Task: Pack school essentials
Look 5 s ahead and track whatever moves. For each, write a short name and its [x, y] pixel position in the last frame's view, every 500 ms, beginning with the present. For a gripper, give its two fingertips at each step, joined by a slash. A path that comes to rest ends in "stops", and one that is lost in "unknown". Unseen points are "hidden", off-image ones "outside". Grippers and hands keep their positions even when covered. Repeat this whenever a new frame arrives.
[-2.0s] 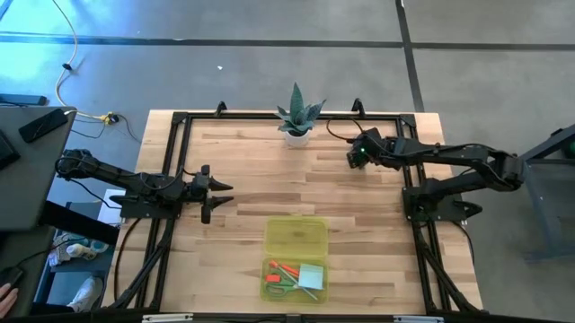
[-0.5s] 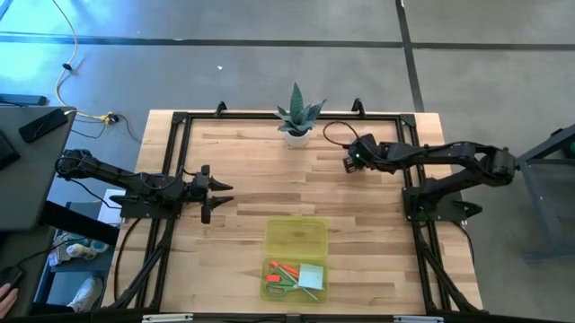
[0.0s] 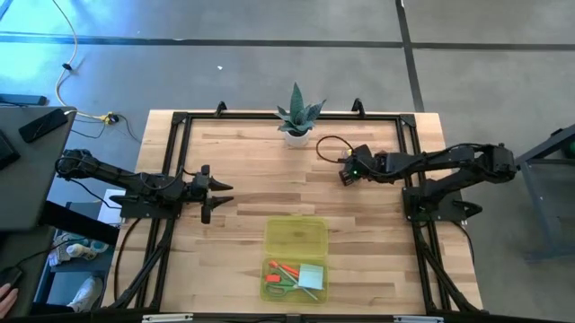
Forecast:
yellow crayon box: [354, 159] [347, 167] [334, 182] [317, 204] [302, 229] [300, 249] [297, 268] [296, 270] stops
robot's right gripper: [352, 166]/[356, 164] [345, 174]/[349, 172] [333, 188]/[337, 185] [319, 209]/[322, 205] [303, 236]/[305, 231] [299, 261]/[300, 256] [300, 274]/[300, 269] [297, 276]/[298, 270] [297, 280]/[298, 268] [295, 289]/[297, 270] [293, 281]/[299, 263]

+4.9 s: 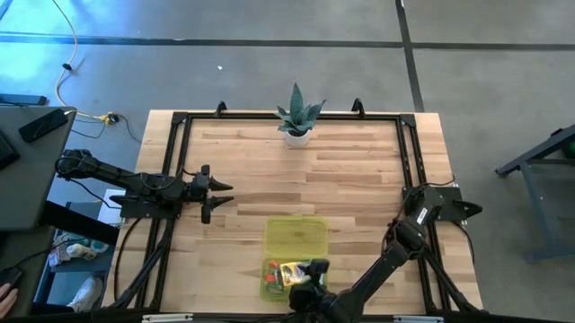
robot's right gripper: [293, 284]/[299, 266] [293, 257]/[301, 241] [286, 240]/[291, 224] [276, 227]/[276, 210] [283, 222]/[282, 204] [286, 217]/[284, 199] [293, 206]/[295, 188] [298, 214]/[299, 197] [296, 220]/[297, 206] [296, 219]/[297, 209] [296, 219]/[297, 212]

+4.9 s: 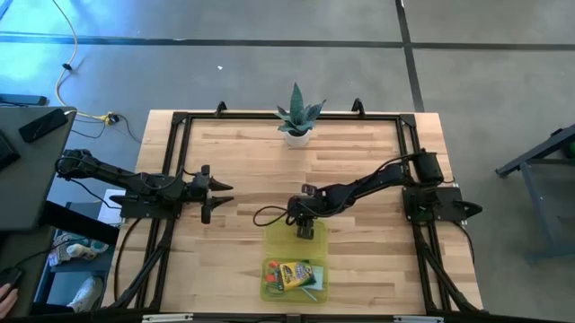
yellow crayon box: [297, 275] [297, 272] [298, 268] [298, 264] [298, 259] [299, 253] [300, 247] [300, 243] stops
translucent green pencil case: [296, 259] [296, 257] [296, 253] [297, 249] [298, 244] [298, 238] [299, 232] [299, 228] stops
light blue sticky notes: [311, 277] [311, 275] [311, 271] [312, 266] [312, 262] [313, 256] [313, 251] [313, 247] stops
green scissors: [286, 288] [286, 285] [286, 281] [287, 276] [288, 272] [288, 266] [289, 260] [289, 256] stops
small red eraser: [273, 278] [273, 276] [274, 272] [274, 267] [275, 262] [276, 256] [276, 250] [276, 246] stops
orange marker: [287, 269] [287, 267] [288, 263] [289, 258] [289, 254] [290, 248] [291, 243] [291, 239] stops
pale green pencil: [297, 284] [297, 282] [298, 277] [299, 273] [299, 268] [300, 262] [300, 256] [300, 252] stops
robot's right gripper: [296, 219]/[297, 211] [296, 217]/[297, 210] [296, 214]/[297, 211] [298, 207]/[298, 206] [298, 201]/[299, 199] [300, 194]/[300, 192] [301, 187]/[301, 185] [301, 186]/[301, 185] [298, 187]/[299, 186] stops

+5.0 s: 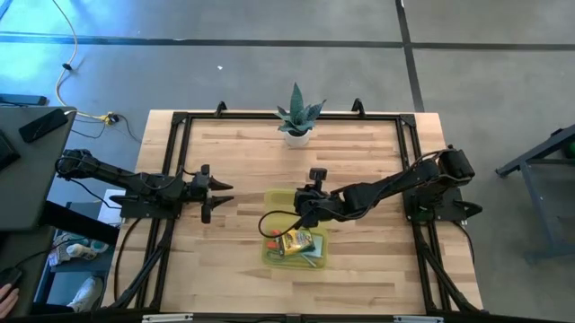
robot's left gripper: [233, 188]/[233, 197] [233, 189]/[233, 197] [233, 184]/[234, 193] [231, 169]/[233, 177] [240, 175]/[241, 183] [245, 175]/[247, 186] [258, 168]/[262, 178] [269, 174]/[270, 183] [274, 184]/[273, 193] stops

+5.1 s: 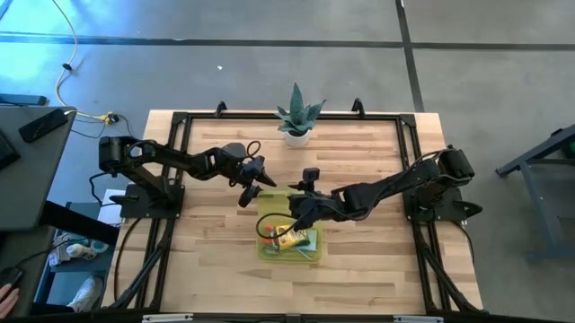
yellow crayon box: [293, 236] [293, 236] [293, 236] [293, 236] [293, 236] [293, 236] [292, 234] [292, 232] [291, 232] [288, 226] [288, 224]
light blue sticky notes: [305, 240] [305, 240] [305, 240] [305, 240] [305, 240] [305, 239] [305, 236] [305, 234] [305, 234] [302, 226] [301, 223]
pale green pencil: [293, 246] [293, 246] [293, 246] [293, 246] [293, 246] [293, 245] [293, 243] [293, 241] [293, 241] [291, 235] [291, 233]
robot's left gripper: [276, 187]/[273, 196] [276, 187]/[273, 196] [276, 187]/[273, 196] [276, 187]/[273, 196] [276, 186]/[273, 196] [276, 186]/[273, 196] [276, 188]/[273, 198] [276, 202]/[272, 212] [275, 212]/[270, 222] [268, 222]/[263, 231] [268, 221]/[263, 230]
robot's right gripper: [288, 196]/[289, 186] [285, 198]/[286, 186] [299, 230]/[298, 218] [305, 273]/[305, 260] [303, 286]/[303, 273] [301, 279]/[302, 268] [297, 271]/[300, 260] [296, 269]/[299, 258] [296, 269]/[299, 258] [294, 264]/[298, 253] [296, 270]/[299, 259]

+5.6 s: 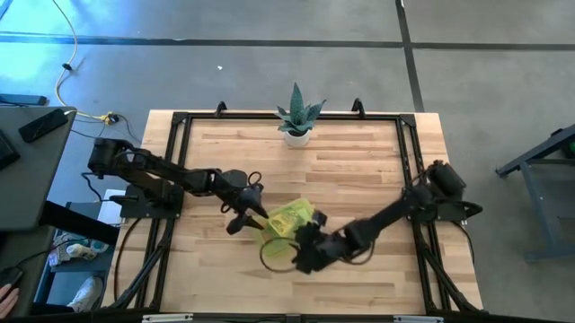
green scissors: [282, 237] [280, 236] [280, 234] [281, 230] [282, 228] stops
small red eraser: [266, 235] [265, 235] [265, 232] [266, 226] [268, 222] [270, 218] stops
orange marker: [278, 223] [276, 222] [276, 220] [278, 216] [281, 213] [285, 211] stops
robot's left gripper: [268, 219]/[263, 229] [267, 215]/[263, 225] [265, 227]/[261, 239] [261, 230]/[259, 242] [260, 220]/[259, 232] [261, 212]/[261, 224] [263, 213]/[262, 225] [261, 198]/[258, 212] [238, 181]/[238, 194] [230, 185]/[230, 197] [227, 187]/[227, 198]
robot's right gripper: [291, 246]/[295, 235] [295, 236]/[299, 226] [296, 234]/[300, 224] [295, 227]/[301, 219] [294, 225]/[301, 217] [293, 230]/[300, 223] [293, 229]/[300, 221] [294, 209]/[297, 198] [319, 181]/[323, 168] [337, 180]/[341, 170] [347, 181]/[350, 172]

